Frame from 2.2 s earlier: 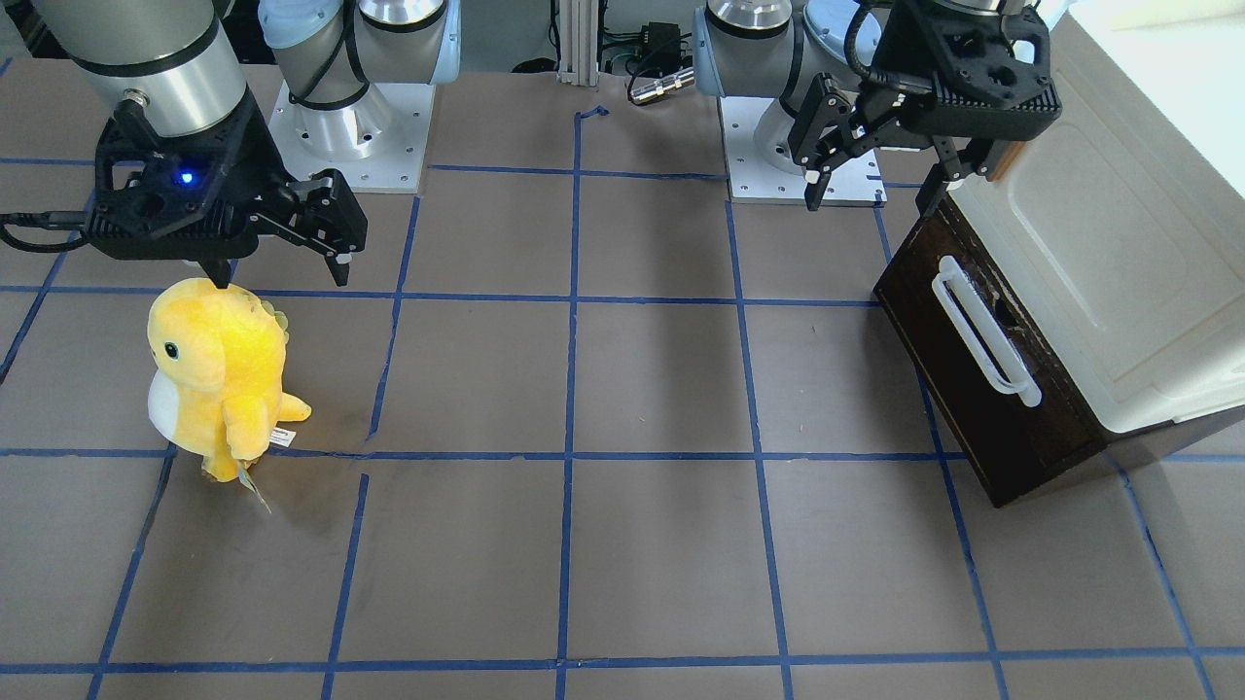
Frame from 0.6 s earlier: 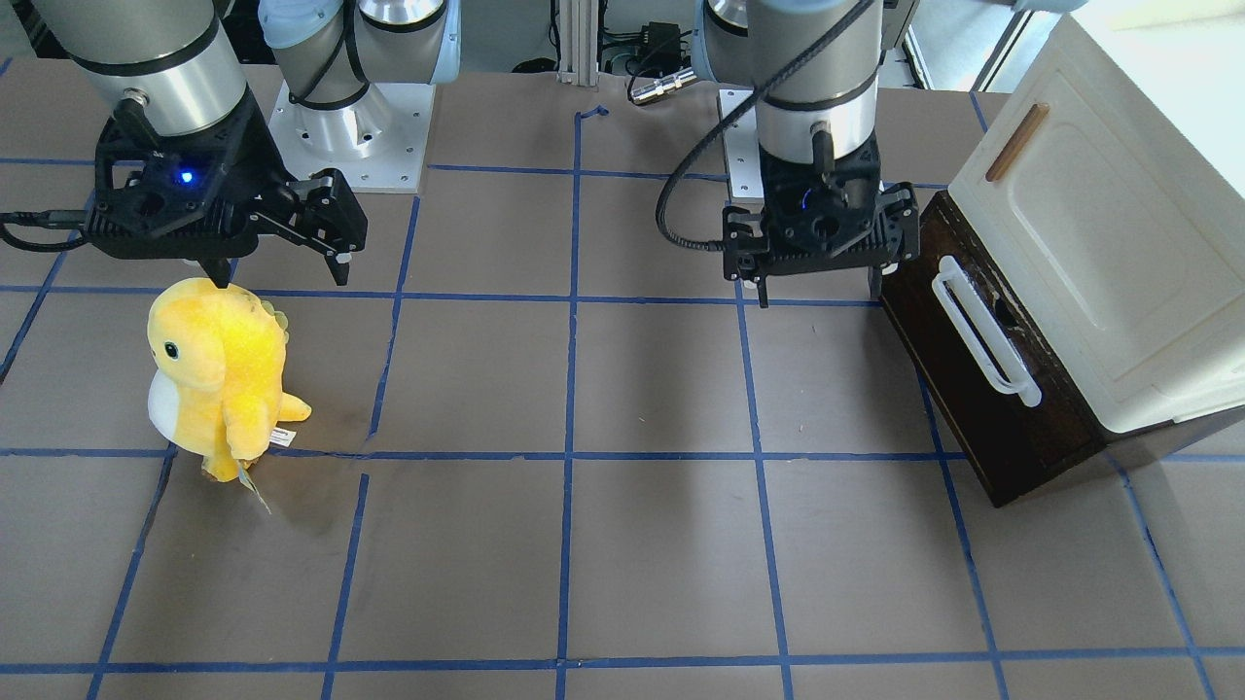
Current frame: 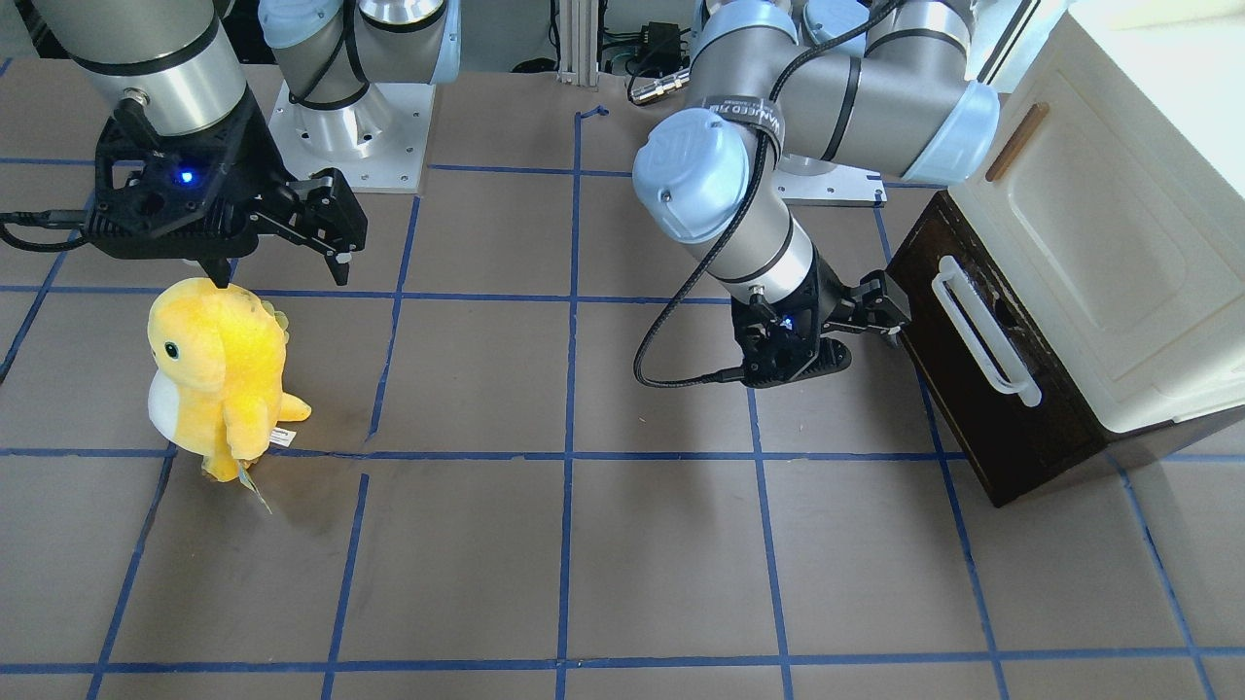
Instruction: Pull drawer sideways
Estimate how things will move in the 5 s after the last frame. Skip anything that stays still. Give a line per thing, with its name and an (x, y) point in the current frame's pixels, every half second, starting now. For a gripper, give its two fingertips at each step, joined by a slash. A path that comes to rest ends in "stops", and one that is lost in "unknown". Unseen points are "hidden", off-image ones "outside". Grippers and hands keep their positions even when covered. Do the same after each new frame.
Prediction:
right gripper: (897, 334)/(901, 297) (935, 332)/(929, 306) (973, 329)/(958, 312) (1001, 327)/(985, 315) (1005, 338)/(990, 326) stops

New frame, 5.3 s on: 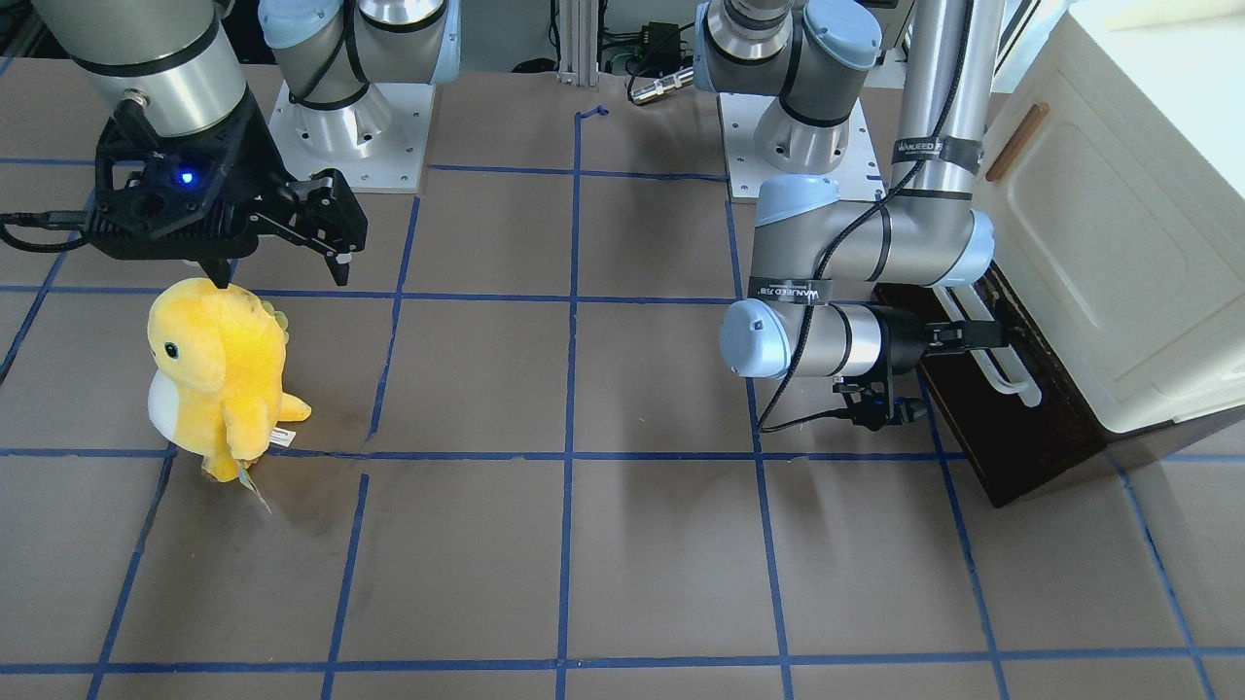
dark brown drawer with white handle: (1043, 336) (1043, 336) (1043, 336) (1043, 336) (1043, 336) (1042, 337) (1039, 339) (1029, 340) (1007, 343) (992, 345) (983, 346)
right gripper: (1010, 336)/(998, 327) (1012, 336)/(1000, 327) (1013, 336)/(1002, 327) (1008, 336)/(997, 328) (1001, 339)/(993, 330) (996, 341)/(988, 331) (990, 342)/(982, 333) (978, 344)/(970, 334) (949, 347)/(941, 336) (929, 348)/(921, 336) (915, 348)/(907, 336)

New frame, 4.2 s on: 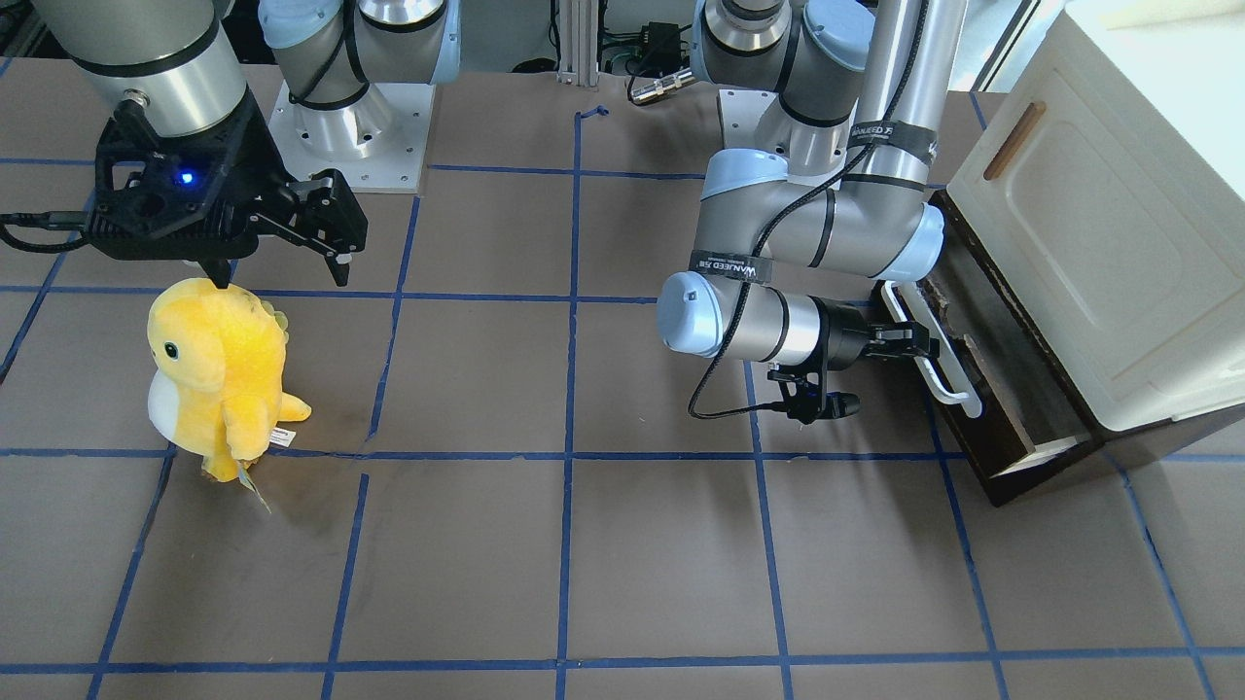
dark brown drawer with white handle: (998, 344) (989, 345) (981, 346) (977, 347) stops
right gripper: (938, 348)/(930, 336) (924, 348)/(916, 336) (913, 348)/(905, 336) (908, 348)/(901, 336) (903, 348)/(897, 336) (909, 346)/(897, 329) (901, 339)/(890, 317) (805, 304)/(849, 293) (709, 269)/(808, 268) (729, 237)/(835, 237) (751, 214)/(858, 214)

